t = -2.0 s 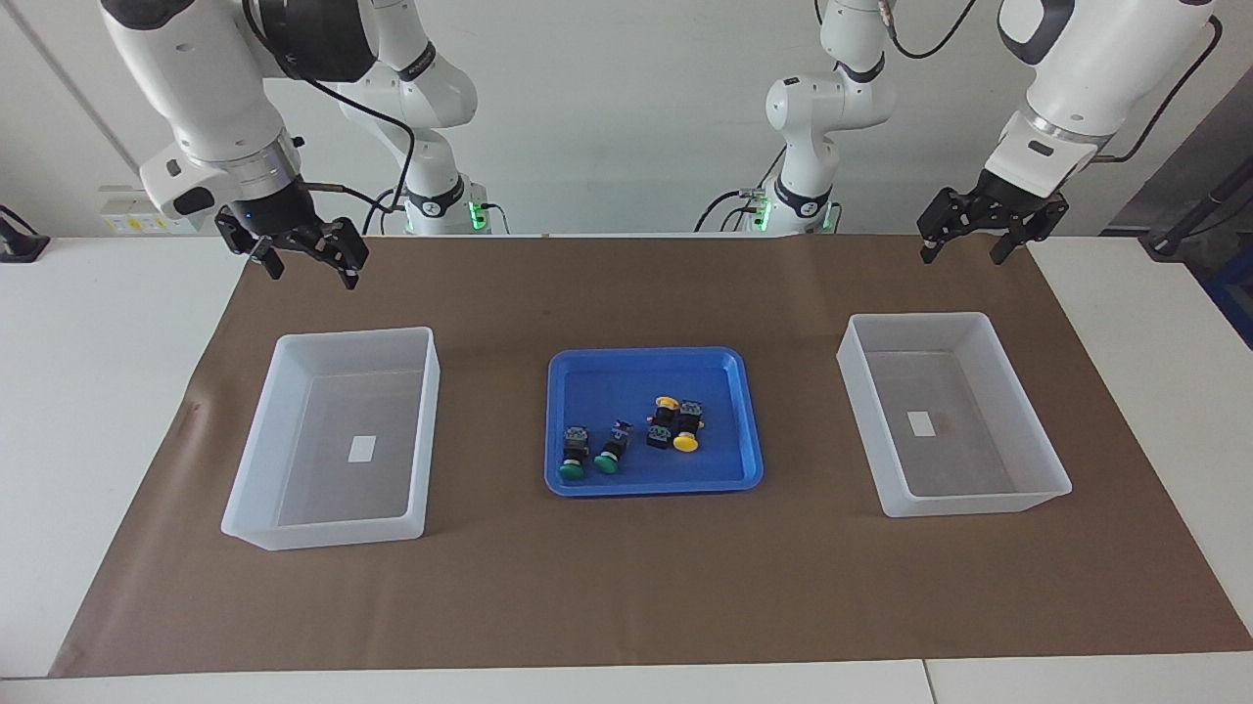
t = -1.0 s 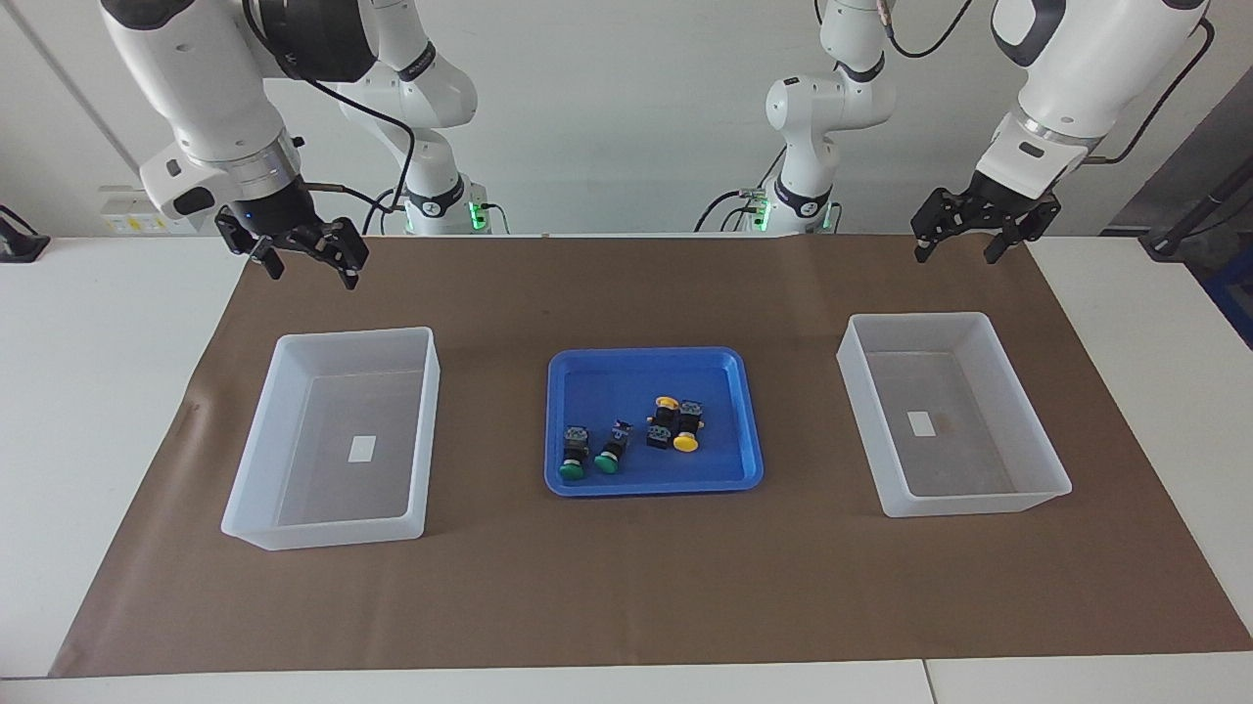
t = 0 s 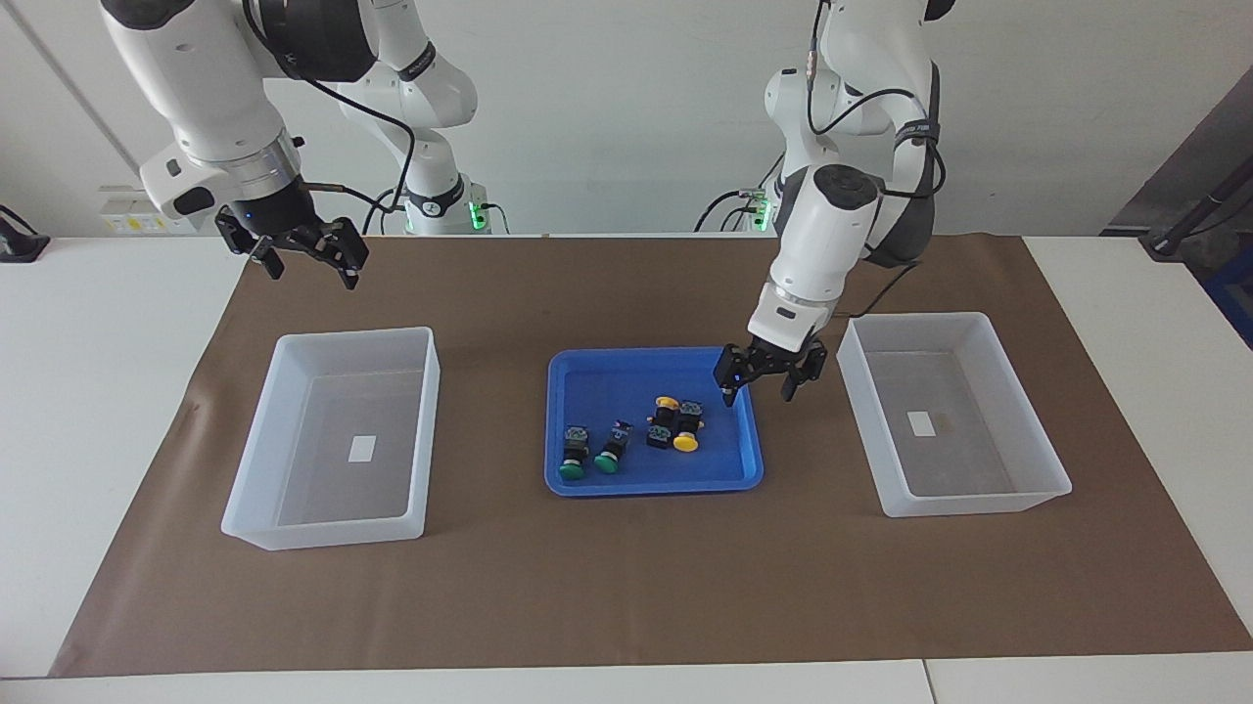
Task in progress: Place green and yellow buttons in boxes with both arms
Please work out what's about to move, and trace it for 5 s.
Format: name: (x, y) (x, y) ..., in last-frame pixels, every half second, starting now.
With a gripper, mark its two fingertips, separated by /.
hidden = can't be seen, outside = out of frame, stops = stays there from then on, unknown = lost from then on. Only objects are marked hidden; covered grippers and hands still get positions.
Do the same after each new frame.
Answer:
yellow push button: (687, 426) (687, 426) (687, 426) (691, 426) (695, 426) (699, 426) (699, 426) (700, 426) (721, 422) (801, 394) (902, 400)
robot's left gripper: (726, 406)/(779, 401) (667, 423)/(720, 424) (658, 433)/(710, 430) (678, 436)/(730, 430) (690, 429)/(744, 422) (681, 434)/(733, 425) (685, 434)/(731, 425) (688, 434)/(720, 428) (702, 431)/(726, 426) (784, 400)/(808, 392) (900, 406)/(923, 400)

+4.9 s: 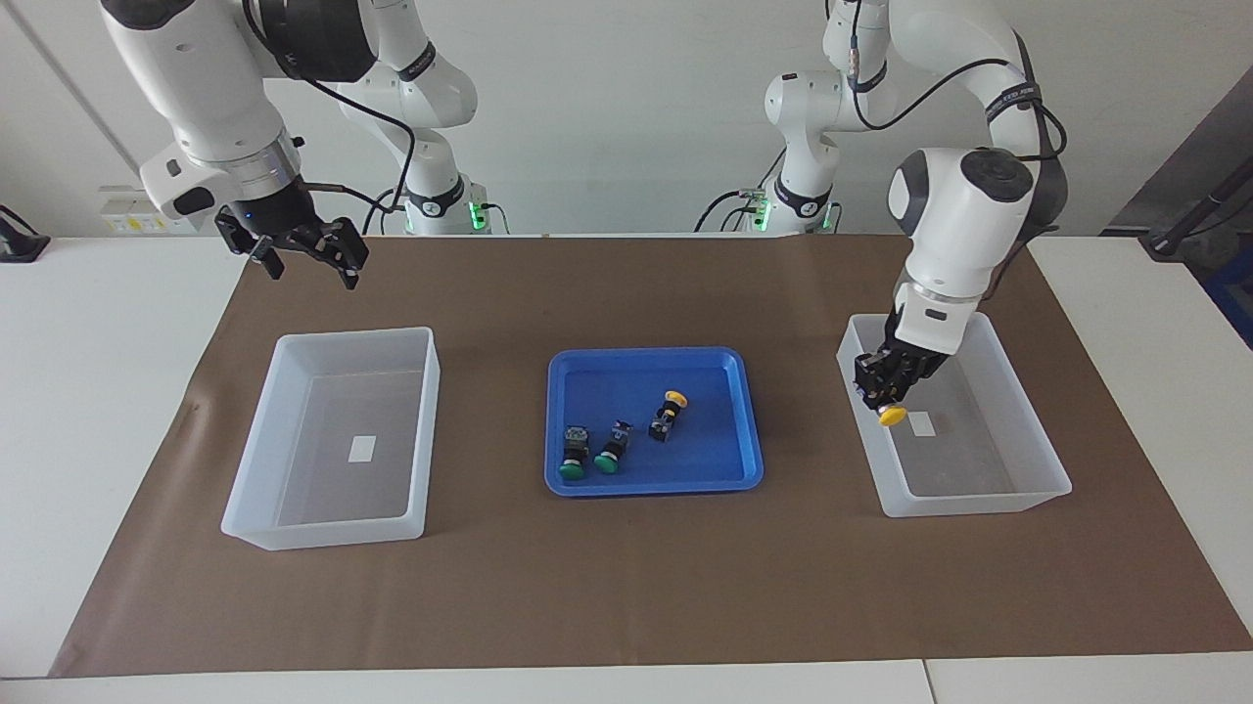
yellow push button: (889, 401) (944, 396) (939, 394) (912, 409) stops
green push button: (613, 448) (613, 448) (613, 448) (613, 448) (613, 448) (613, 448) (616, 448) (525, 426) (419, 409) (361, 414) (361, 442)
robot's left gripper: (873, 406)/(897, 400) (946, 399)/(968, 393) (920, 399)/(942, 396) (910, 398)/(954, 392) (911, 398)/(961, 390) (913, 398)/(964, 391) (924, 388)/(977, 381) (922, 373)/(979, 368) (810, 383)/(869, 383) (701, 408)/(758, 413) (637, 414)/(690, 422)
robot's right gripper: (280, 273)/(349, 283) (310, 284)/(380, 291) (420, 352)/(484, 362) (535, 403)/(591, 417) (588, 420)/(640, 436) (600, 437)/(636, 447) (611, 443)/(629, 448) (559, 421)/(579, 427) (403, 395)/(423, 401) (348, 402)/(370, 403) (354, 438)/(375, 437)

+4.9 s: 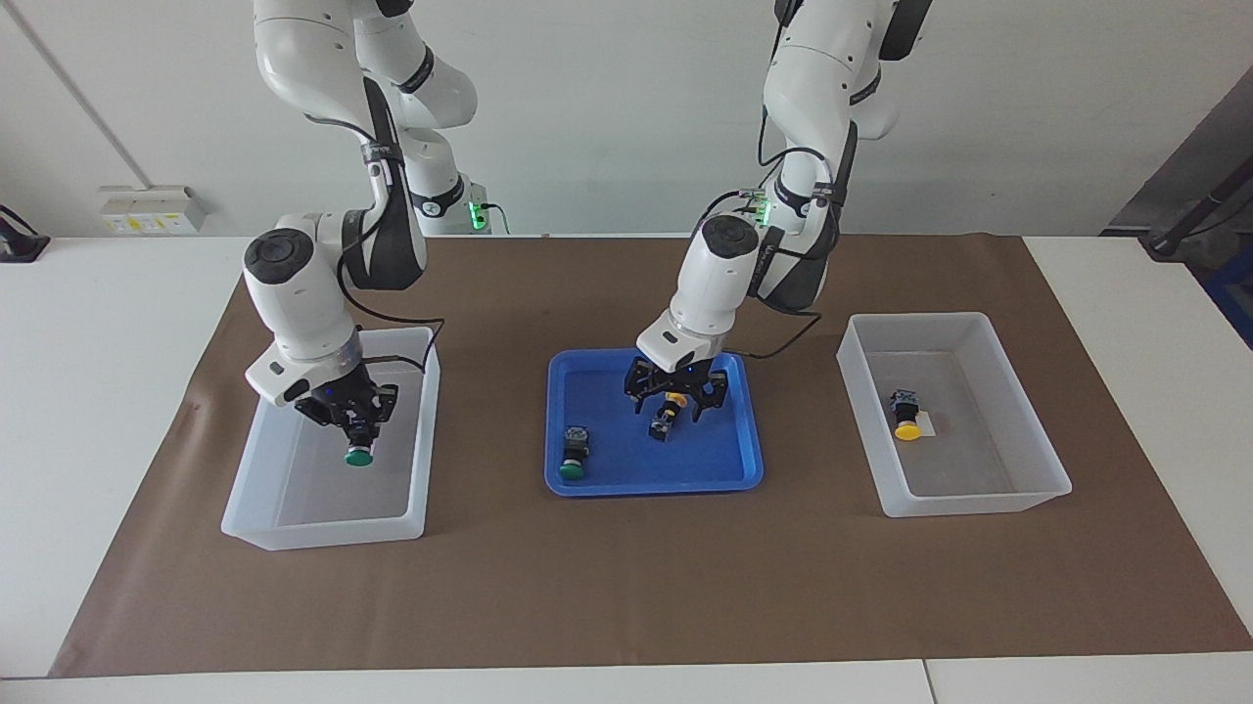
yellow push button: (668, 415) (668, 415) (668, 415) (671, 415) (731, 409) (904, 398) (967, 393) (948, 402) stops
green push button: (360, 440) (364, 460) (356, 485) stops
robot's left gripper: (637, 413)/(690, 421) (634, 413)/(683, 421) (654, 416)/(675, 419) (674, 412)/(692, 414) (822, 390)/(842, 387) (963, 389)/(982, 387) (941, 387)/(968, 384) (933, 383)/(985, 377) (919, 348)/(979, 347) (935, 284)/(1001, 284) (945, 242)/(1015, 243)
robot's right gripper: (353, 435)/(374, 433) (352, 463)/(373, 462) (353, 485)/(376, 484) (319, 480)/(383, 476) (376, 443)/(441, 440) (488, 433)/(550, 434) (559, 452)/(617, 452) (548, 456)/(604, 456) (567, 447)/(621, 445) (565, 449)/(616, 446) (560, 451)/(607, 449)

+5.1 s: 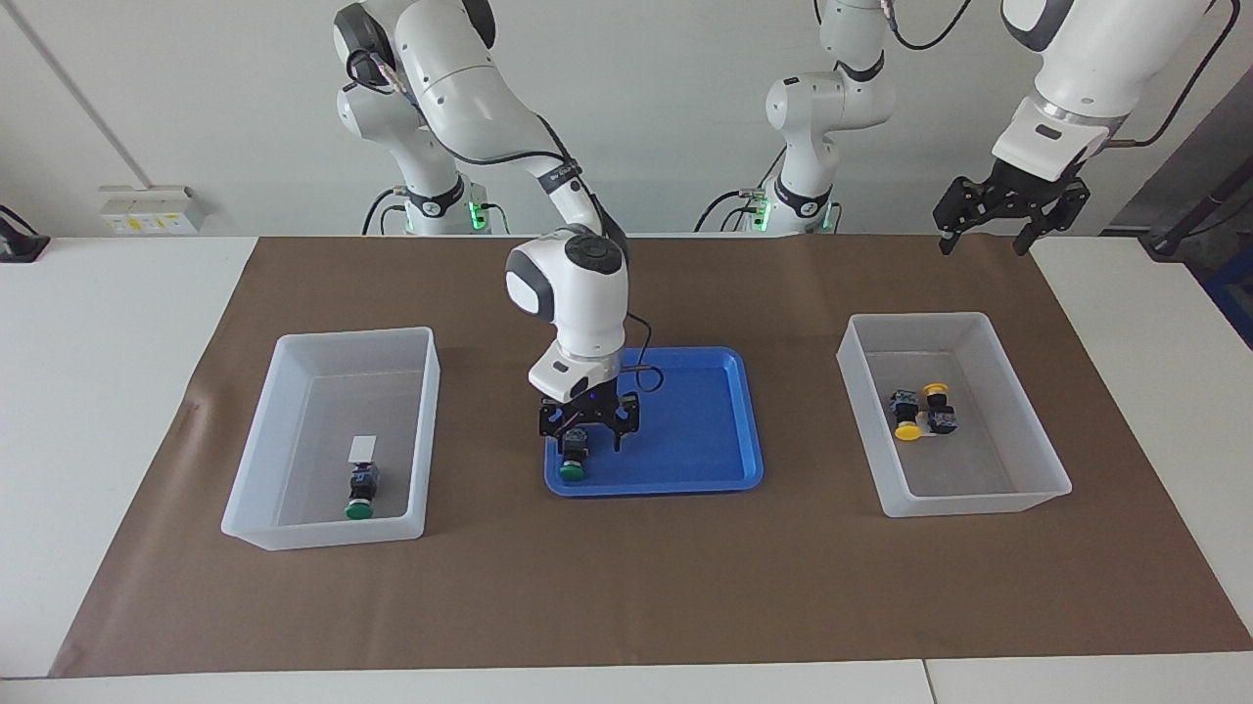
green push button: (574, 454) (584, 453) (475, 437) (366, 430) (339, 448) (335, 473) (337, 483) stops
robot's right gripper: (563, 451)/(603, 450) (573, 454)/(596, 453) (465, 437)/(492, 439) (353, 426)/(381, 423) (321, 455)/(348, 449) (315, 473)/(345, 468) (281, 471)/(349, 459) (269, 378)/(341, 381) (265, 286)/(338, 294) (282, 277)/(351, 286) (300, 275)/(368, 283)

